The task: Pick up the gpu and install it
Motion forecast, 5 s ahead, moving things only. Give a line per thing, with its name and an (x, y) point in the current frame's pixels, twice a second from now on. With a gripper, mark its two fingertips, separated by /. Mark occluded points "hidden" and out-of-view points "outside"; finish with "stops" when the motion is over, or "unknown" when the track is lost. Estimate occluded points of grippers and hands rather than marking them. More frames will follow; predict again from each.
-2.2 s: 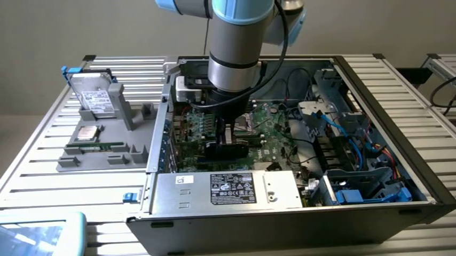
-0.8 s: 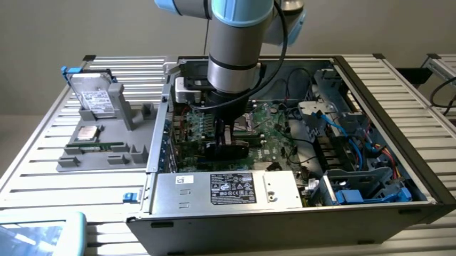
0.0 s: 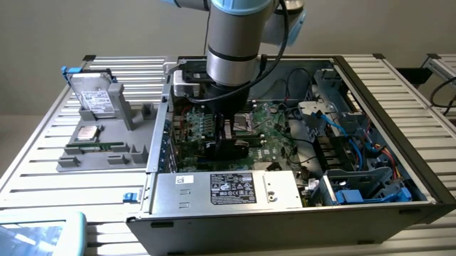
gripper: (217, 139)/(219, 152) (217, 134)/(219, 149) (215, 130)/(218, 145) (213, 127)/(215, 142) (213, 127)/(215, 142) (213, 127)/(215, 142) (213, 129)/(215, 140) (214, 133)/(214, 136) (213, 134)/(213, 135) (211, 135)/(211, 135) (209, 136)/(209, 136)

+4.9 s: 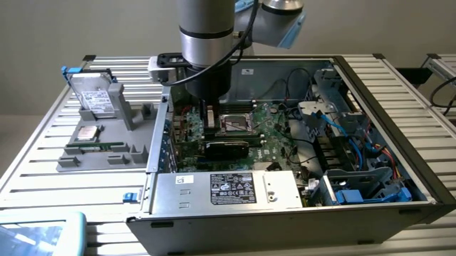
gripper: (210, 135)/(210, 136) (206, 136)/(206, 136) (206, 137)/(206, 137) (204, 138)/(204, 139) (204, 140)/(204, 140) (204, 140)/(204, 141) (206, 136)/(206, 136) (215, 135)/(215, 135) (220, 136)/(220, 136) stops

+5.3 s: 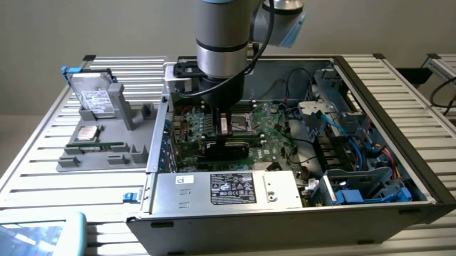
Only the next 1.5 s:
gripper: (220, 140)/(220, 140) (219, 140)/(219, 140) (217, 136)/(217, 136) (216, 131)/(216, 131)

